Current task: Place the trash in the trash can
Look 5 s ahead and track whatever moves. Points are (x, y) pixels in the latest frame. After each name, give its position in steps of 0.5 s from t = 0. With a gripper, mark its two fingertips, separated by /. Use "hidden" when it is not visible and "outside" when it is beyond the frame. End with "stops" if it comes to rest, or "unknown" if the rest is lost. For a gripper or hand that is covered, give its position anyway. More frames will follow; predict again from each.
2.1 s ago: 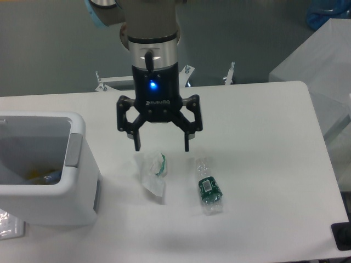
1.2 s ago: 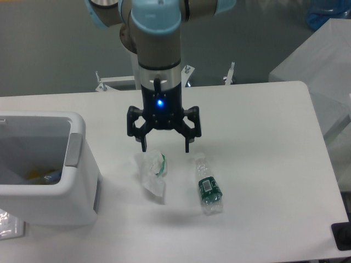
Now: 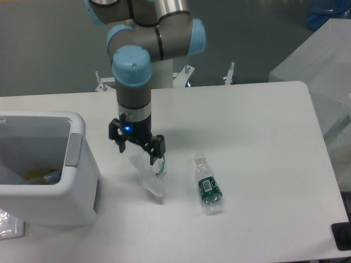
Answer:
crumpled white and green plastic wrapper: (152, 174) (152, 174) (152, 174) (152, 174) (155, 176) (162, 175) (168, 174) (130, 168) (58, 156) (20, 149) (20, 153)
gripper: (150, 163)/(122, 152) (145, 164)/(119, 152) (147, 166)/(123, 154) (146, 167)/(125, 157) (144, 162)/(142, 161) (152, 161)/(151, 160) (194, 140)/(193, 140) (142, 139)/(140, 138) (75, 126)/(73, 125) (33, 123)/(31, 122) (34, 134)/(21, 122)

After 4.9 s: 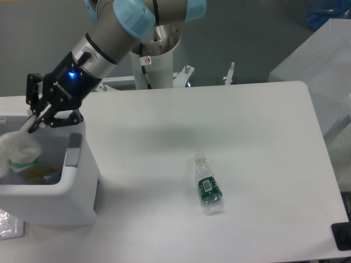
crumpled white and green plastic wrapper: (18, 151) (31, 161) (44, 169) stops
gripper: (32, 132)/(24, 125) (71, 144)/(36, 118) (166, 144)/(127, 131) (222, 168)/(186, 166) (244, 187)/(210, 190) (227, 197)/(196, 199) (227, 200)/(197, 202) (230, 201)/(200, 203) (227, 203)/(197, 206) (226, 204)/(197, 206) (226, 203)/(201, 205)

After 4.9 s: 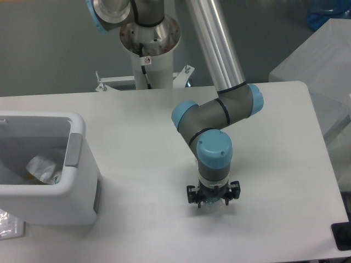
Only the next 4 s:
clear plastic bottle with green label: (208, 186) (208, 186) (211, 187) (214, 196) (209, 218) (182, 222) (102, 193) (34, 171) (15, 160)
gripper: (226, 203)/(201, 205) (224, 204)/(204, 206) (223, 204)/(205, 206) (231, 209)/(212, 211) (237, 233)/(213, 236) (198, 247)/(167, 247) (136, 208)/(101, 205) (16, 192)/outside (4, 187)/outside

